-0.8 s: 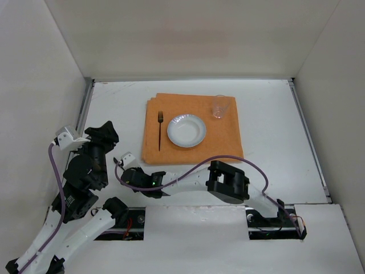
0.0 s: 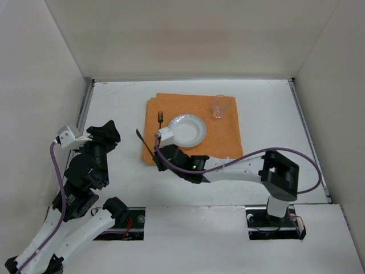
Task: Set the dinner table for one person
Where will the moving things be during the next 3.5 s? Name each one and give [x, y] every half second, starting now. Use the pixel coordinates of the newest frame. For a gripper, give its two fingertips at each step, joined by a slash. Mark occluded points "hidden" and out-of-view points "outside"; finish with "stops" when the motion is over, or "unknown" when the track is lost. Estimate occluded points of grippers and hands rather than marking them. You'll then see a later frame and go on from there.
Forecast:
black knife: [147, 146] [197, 132] [214, 131] stops
robot's left gripper: [101, 127]/[112, 120] [135, 129]/[147, 125] [140, 134]/[152, 130] [141, 136]/[152, 131] [139, 140]/[150, 135] [136, 145]/[148, 140] [130, 158]/[142, 151] [130, 158]/[142, 151]
robot's right gripper: [155, 157]/[155, 157] [211, 135]/[211, 135] [215, 137]/[215, 137] [212, 138]/[212, 138] [210, 135]/[215, 136] [227, 114]/[229, 114] [257, 129]/[262, 134] [254, 127]/[259, 133]

